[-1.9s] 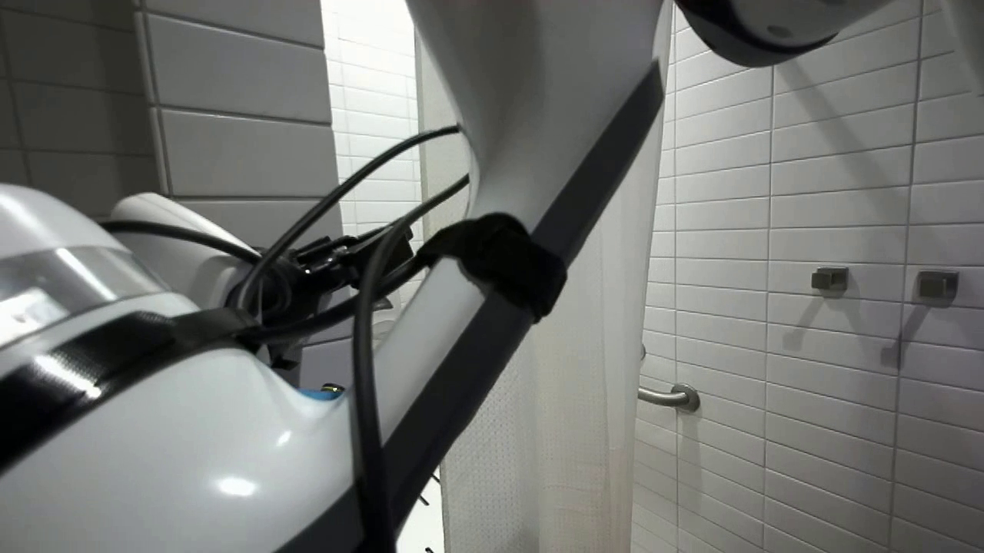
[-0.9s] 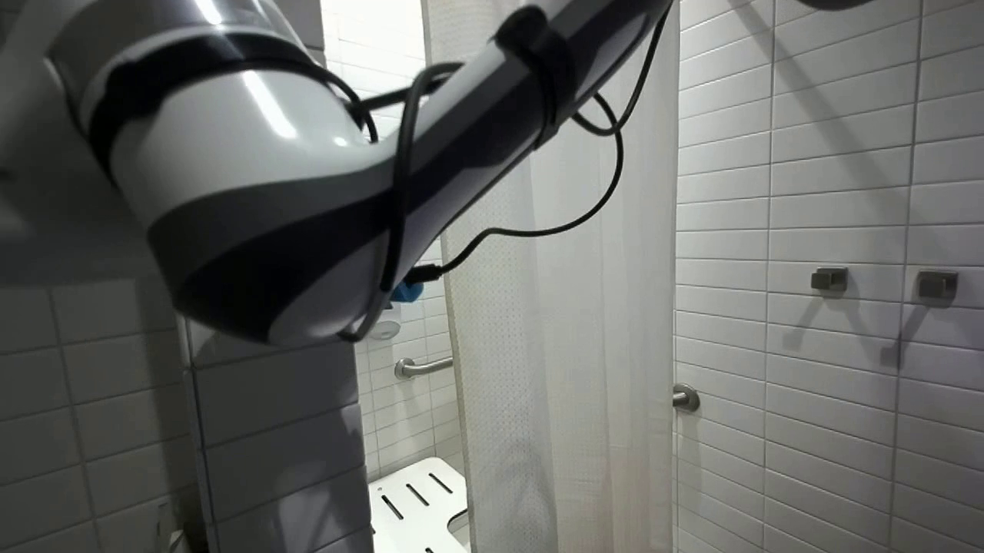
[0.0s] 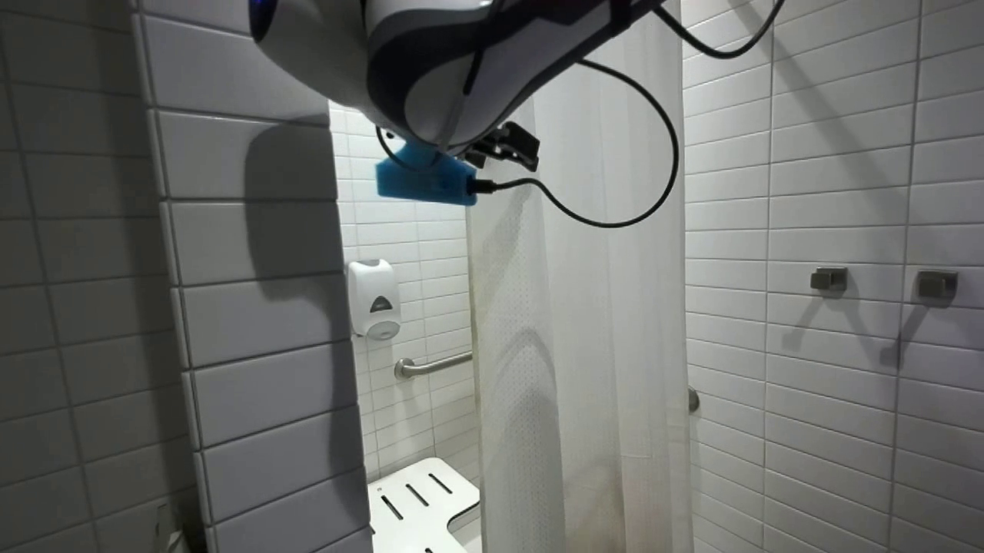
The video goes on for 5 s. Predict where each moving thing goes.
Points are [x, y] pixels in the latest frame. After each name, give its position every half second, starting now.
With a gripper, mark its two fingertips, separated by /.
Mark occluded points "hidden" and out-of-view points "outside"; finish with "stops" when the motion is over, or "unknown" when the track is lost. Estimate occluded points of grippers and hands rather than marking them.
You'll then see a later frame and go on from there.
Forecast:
white shower curtain: [577, 273] [586, 273] [594, 273] [600, 273] [600, 273] [599, 273] [598, 273] [581, 273] stops
gripper: [535, 167]/[486, 164] [570, 173]/[519, 166] [603, 167]/[548, 159] [613, 165]/[558, 156] [618, 168]/[563, 165] [612, 178]/[555, 182] [611, 181]/[553, 187] [604, 175]/[542, 184] [610, 173]/[548, 182] [644, 190]/[589, 196] [657, 232]/[604, 229]

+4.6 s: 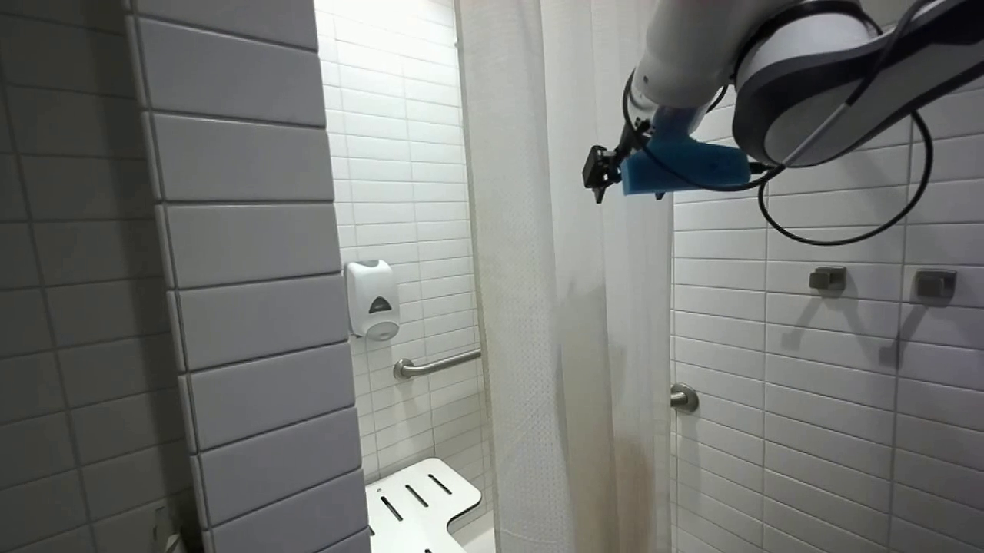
gripper: [653, 197]/[598, 201] [650, 238]/[597, 233] [623, 245]/[570, 224] [615, 249]/[565, 228] [600, 247]/[551, 230] [596, 234]/[558, 217] [588, 234]/[550, 219] [575, 214]/[544, 196] [568, 219]/[537, 203] [548, 234]/[520, 223] [532, 240]/[523, 236]

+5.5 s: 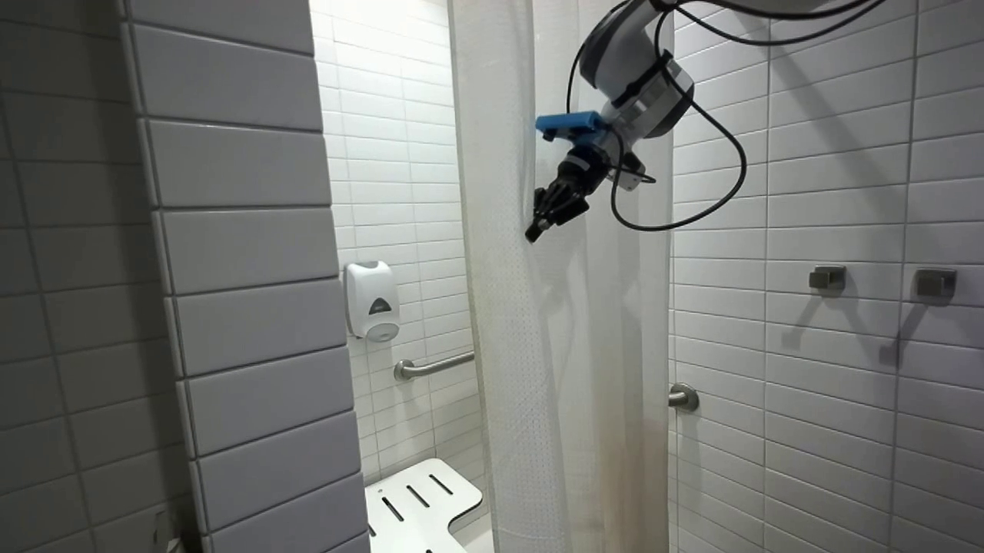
white shower curtain: [569, 273] [567, 273] [564, 273] [558, 273] [550, 273] [547, 272] [540, 271] [532, 270] [522, 270] [512, 270] [508, 271]
gripper: [528, 240]/[527, 240] [516, 242]/[516, 242] [505, 240]/[505, 240] [485, 236]/[484, 236] [479, 236]/[479, 235] [465, 235]/[464, 235] [456, 229]/[455, 229] [456, 228]/[456, 228] [446, 226]/[445, 226] [439, 223]/[438, 223] [437, 223]/[436, 223]

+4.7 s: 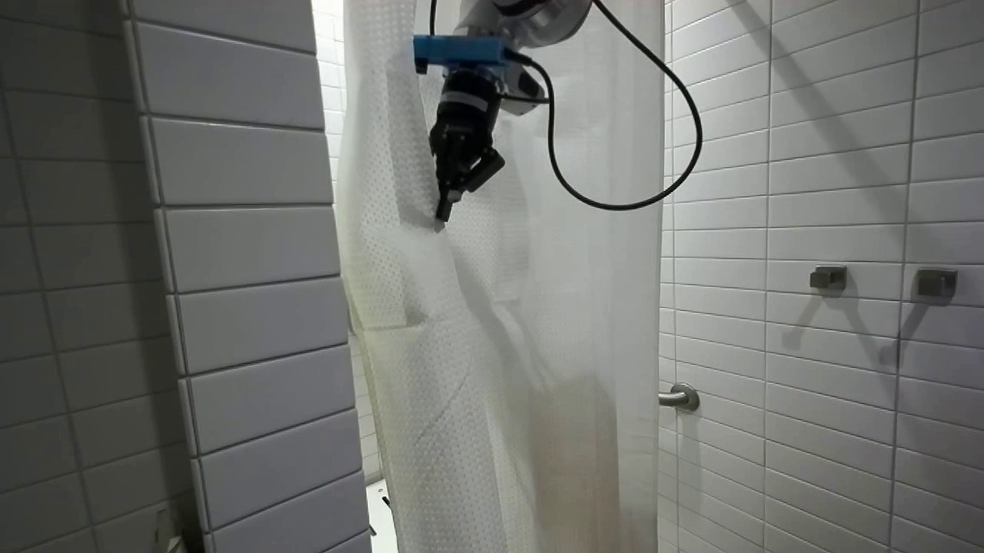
gripper: [440, 222]/[438, 222] [435, 225]/[434, 225] [427, 229]/[426, 229] [426, 231]/[425, 231] [422, 231]/[421, 231] [416, 230]/[415, 230] [428, 231]/[410, 229] [460, 224]/[413, 219] [517, 225]/[469, 217] [569, 251]/[527, 243] [611, 266]/[567, 256]

